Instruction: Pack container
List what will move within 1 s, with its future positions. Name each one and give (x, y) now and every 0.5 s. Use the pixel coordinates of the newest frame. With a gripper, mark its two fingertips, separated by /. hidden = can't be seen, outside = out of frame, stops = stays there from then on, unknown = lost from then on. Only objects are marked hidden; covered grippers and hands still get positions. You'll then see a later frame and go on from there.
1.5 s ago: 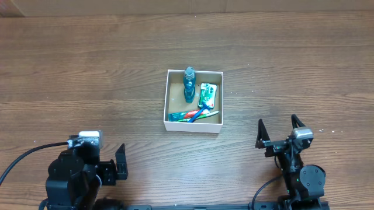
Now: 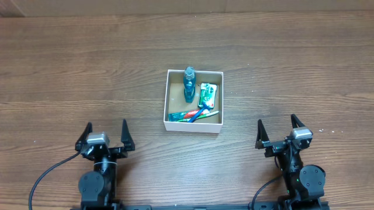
robot's left gripper: (91, 123)/(123, 120) (98, 124)/(130, 124) (98, 123)/(130, 124)

